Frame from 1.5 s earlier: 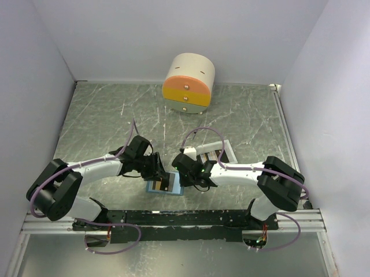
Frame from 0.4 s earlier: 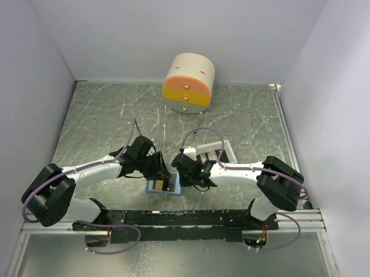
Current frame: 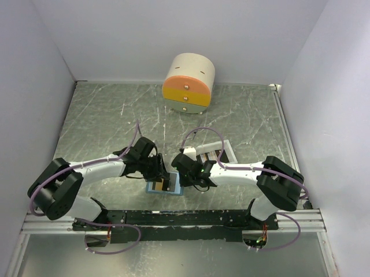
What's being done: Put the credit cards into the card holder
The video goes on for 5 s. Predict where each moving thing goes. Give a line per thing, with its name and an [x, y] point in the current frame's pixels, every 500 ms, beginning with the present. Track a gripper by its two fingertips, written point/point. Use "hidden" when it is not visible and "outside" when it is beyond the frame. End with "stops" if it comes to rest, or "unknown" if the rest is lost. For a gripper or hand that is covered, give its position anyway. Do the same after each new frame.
robot's left gripper: [162, 180]/[169, 178] [167, 181]/[173, 179] [168, 182]/[174, 179] [169, 181]/[175, 179] [169, 182]/[175, 179] [167, 181]/[174, 178] [160, 178]/[168, 176] [150, 173]/[160, 170] [151, 178]/[161, 175] stops

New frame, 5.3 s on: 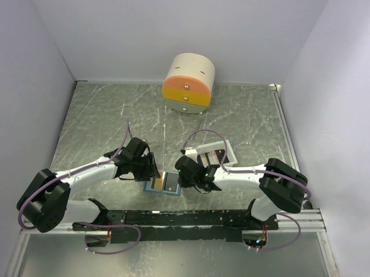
robot's left gripper: [150, 179]/[160, 176] [156, 181]/[165, 178] [162, 179]/[170, 176] [166, 175]/[173, 172] [166, 175]/[173, 171] [151, 171]/[161, 166] [150, 174]/[159, 171] [149, 176]/[159, 172] [149, 176]/[159, 172] [153, 178]/[162, 175] [158, 177]/[165, 173]

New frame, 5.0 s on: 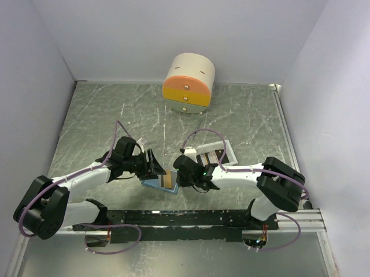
robot's left gripper: [158, 177]/[165, 172] [159, 176]/[166, 171] [159, 176]/[166, 171] [159, 175]/[166, 171] [160, 175]/[167, 170] [162, 173]/[168, 168] [163, 172]/[169, 167] [166, 174]/[172, 169] [168, 174]/[174, 169] [169, 176]/[176, 172] [169, 170]/[176, 166]
robot's right gripper: [177, 181]/[180, 180] [176, 181]/[181, 180] [169, 181]/[180, 180] [162, 184]/[175, 182] [159, 183]/[171, 180] [157, 181]/[169, 178] [155, 179]/[168, 177] [157, 181]/[170, 176] [161, 179]/[174, 175] [176, 179]/[189, 178] [180, 170]/[195, 167]

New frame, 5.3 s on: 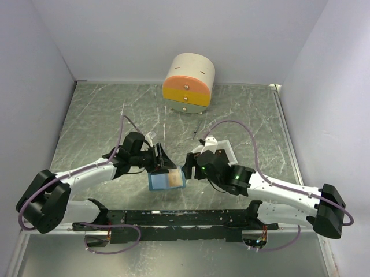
robot's left gripper: [169, 171]/[176, 167] [155, 170]/[164, 166] [151, 173]/[160, 170] [152, 174]/[161, 171] [153, 175]/[162, 172] [153, 175]/[162, 172] [153, 175]/[162, 172] [153, 175]/[162, 172] [154, 175]/[163, 172] [154, 175]/[163, 173] [148, 178]/[157, 175]
robot's right gripper: [183, 168]/[198, 165] [193, 151]/[205, 149] [204, 154]/[216, 151] [205, 155]/[218, 151] [216, 153]/[223, 151] [219, 152]/[228, 150] [221, 152]/[226, 150] [222, 151]/[228, 149] [223, 150]/[227, 149] [224, 148]/[225, 148] [221, 145]/[222, 145]

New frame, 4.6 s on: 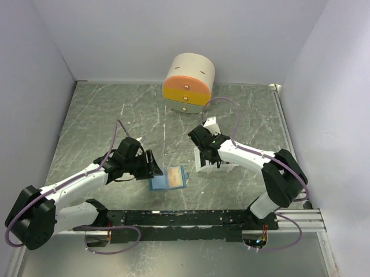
silver credit card: hidden [207, 159] [194, 155] [177, 173] [172, 176] [170, 176] stops
robot's left gripper: [153, 176]/[162, 173] [147, 178]/[157, 176] [145, 180]/[154, 177] [147, 183]/[149, 183] [147, 185]/[148, 184] [147, 185]/[148, 185] [148, 185]/[148, 185] [147, 186]/[148, 185] [148, 186]/[149, 185] stops
robot's right gripper: [224, 147]/[224, 147] [219, 144]/[220, 143] [196, 145]/[196, 145] [179, 162]/[180, 162] [173, 166]/[174, 166] [171, 167]/[172, 167] [171, 167]/[171, 168] [172, 168]/[172, 168] [171, 170]/[172, 170] [167, 169]/[169, 170] [166, 170]/[175, 170]

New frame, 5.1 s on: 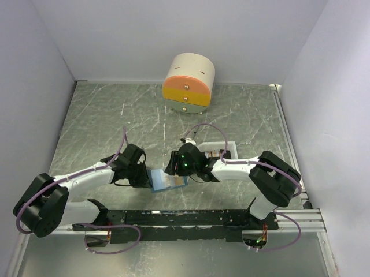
robot's left gripper: [151, 186]/[151, 186] [151, 187]/[152, 187] [152, 187]/[153, 186] [152, 186]/[153, 186] [148, 181]/[154, 179] [150, 171]/[157, 169] stops
robot's right gripper: [166, 171]/[175, 171] [160, 175]/[169, 175] [160, 178]/[167, 178] [162, 177]/[169, 177] [171, 164]/[183, 162] [201, 148]/[215, 147] [205, 153]/[219, 151] [205, 156]/[219, 153] [215, 154]/[225, 152] [222, 153]/[231, 151] [225, 152]/[231, 151]

